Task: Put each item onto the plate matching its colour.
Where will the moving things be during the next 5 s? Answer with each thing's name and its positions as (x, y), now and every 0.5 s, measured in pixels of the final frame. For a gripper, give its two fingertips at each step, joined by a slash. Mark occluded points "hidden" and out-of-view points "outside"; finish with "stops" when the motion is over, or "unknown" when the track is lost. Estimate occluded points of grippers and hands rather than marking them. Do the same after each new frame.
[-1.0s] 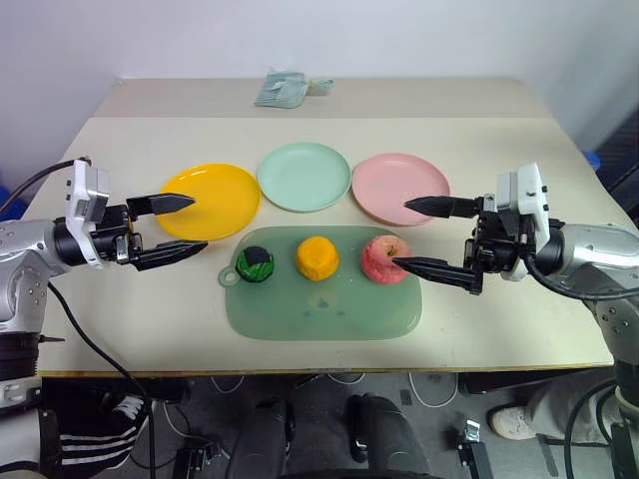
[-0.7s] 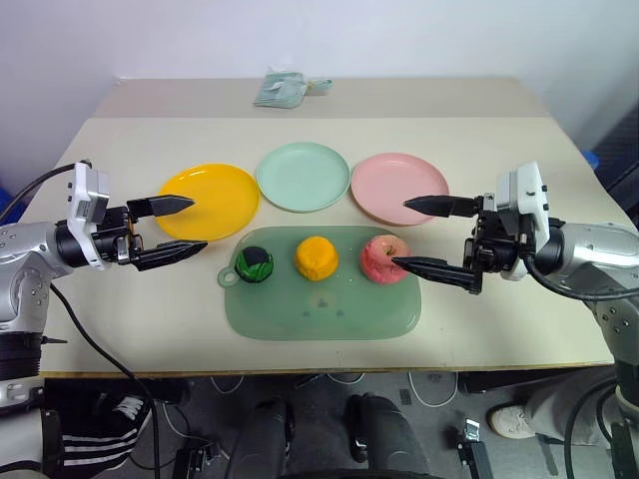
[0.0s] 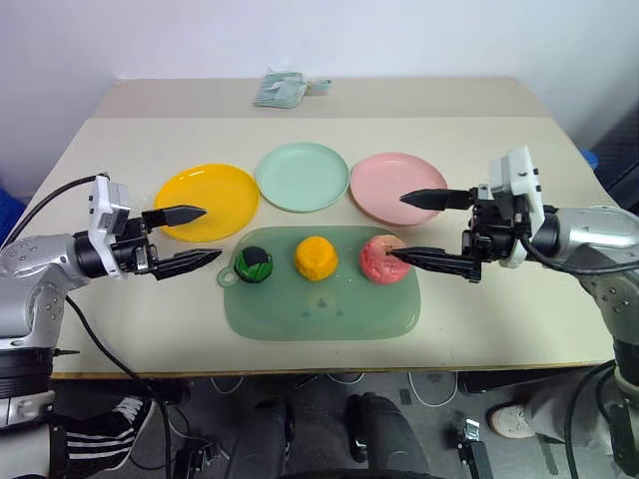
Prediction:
dark green toy vegetable: (255, 264) (255, 264) (256, 262) (260, 255) (282, 187) (307, 170) (300, 186) stops
left gripper: (207, 212)/(223, 251) (250, 227)/(268, 264) (257, 234)/(273, 270) (264, 236)/(278, 263) (283, 173)/(299, 192) (308, 158)/(323, 173) (297, 155)/(329, 171) (277, 149)/(294, 188) (242, 192)/(255, 232) (262, 199)/(273, 242) (309, 211)/(318, 254)
right gripper: (399, 199)/(387, 251) (390, 203)/(379, 256) (393, 198)/(382, 252) (397, 194)/(385, 248) (407, 164)/(383, 211) (409, 163)/(381, 208) (415, 164)/(385, 208) (406, 160)/(378, 206) (355, 189)/(336, 233) (361, 192)/(343, 237) (384, 205)/(371, 254)

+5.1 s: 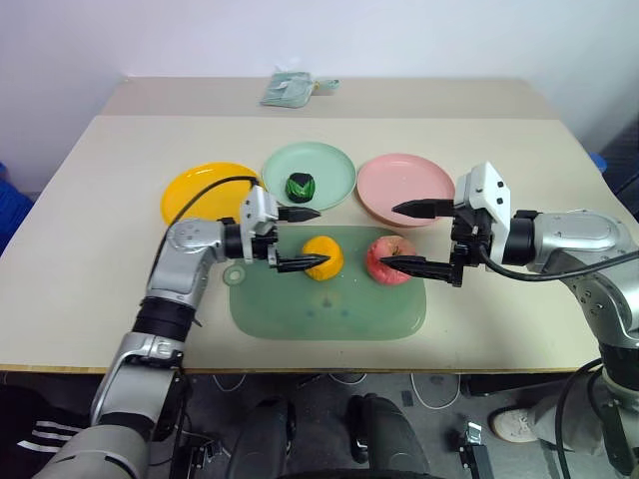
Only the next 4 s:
yellow toy fruit: (321, 257) (323, 256) (254, 174) (193, 175) (186, 187) stops
pink apple: (391, 259) (391, 259) (387, 259) (392, 259) (392, 259) (389, 259) (391, 244) (399, 212) (402, 194)
left gripper: (321, 214)/(330, 257) (330, 235)/(337, 272) (247, 156)/(275, 184) (181, 163)/(215, 174) (192, 183)/(224, 203) (228, 211)/(244, 247) (243, 214)/(255, 255) (242, 196)/(260, 235) (239, 186)/(261, 223)
right gripper: (391, 209)/(379, 259) (398, 211)/(384, 260) (416, 174)/(390, 218) (396, 163)/(370, 207) (394, 183)/(370, 225) (396, 220)/(377, 258) (401, 223)/(382, 257) (407, 196)/(385, 220) (414, 151)/(379, 176)

